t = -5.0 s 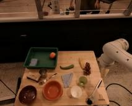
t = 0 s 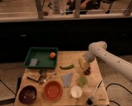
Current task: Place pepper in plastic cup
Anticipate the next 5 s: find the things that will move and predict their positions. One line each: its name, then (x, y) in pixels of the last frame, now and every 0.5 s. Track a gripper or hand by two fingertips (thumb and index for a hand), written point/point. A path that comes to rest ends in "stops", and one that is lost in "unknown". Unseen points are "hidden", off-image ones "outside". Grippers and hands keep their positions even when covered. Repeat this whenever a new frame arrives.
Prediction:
human hand on the left: (70, 3)/(69, 4) (70, 3)/(68, 5) (70, 3)/(68, 5) (69, 3)/(68, 5) (69, 4)/(68, 5) (69, 4)/(68, 5) (69, 4)/(67, 6) (69, 4)/(67, 6) stops
robot's right gripper: (84, 70)/(83, 58) (82, 70)/(81, 58) (80, 70)/(79, 58) (78, 70)/(77, 59) (75, 71)/(74, 59) (74, 71)/(73, 60) (73, 72)/(72, 61) (73, 73)/(72, 62) (73, 72)/(72, 63) (72, 69)/(72, 66) (72, 68)/(72, 67)

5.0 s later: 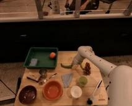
green pepper: (68, 66) (69, 67) (70, 68) (71, 69) (73, 71) (74, 72) (75, 73) (76, 74) (77, 75) (79, 76) (80, 77)
robot's right gripper: (72, 68)/(72, 67) (74, 66)/(74, 66) (76, 67)/(76, 66) (77, 68)/(77, 67) (80, 70)/(79, 69) (82, 72)/(82, 71) (84, 74)/(83, 73) (85, 75)/(85, 74) (86, 77)/(85, 75) (87, 79)/(85, 75) (88, 80)/(86, 75)

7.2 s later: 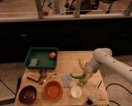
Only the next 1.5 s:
green pepper: (78, 77) (78, 77) (79, 79) (81, 80)
human hand on the right: (71, 6)/(72, 8) (71, 9)/(71, 10) (72, 9)/(72, 11) (65, 9)/(65, 11)
robot's right gripper: (85, 80)/(83, 75) (85, 79)/(84, 76) (86, 79)/(86, 78) (89, 83)/(87, 77)

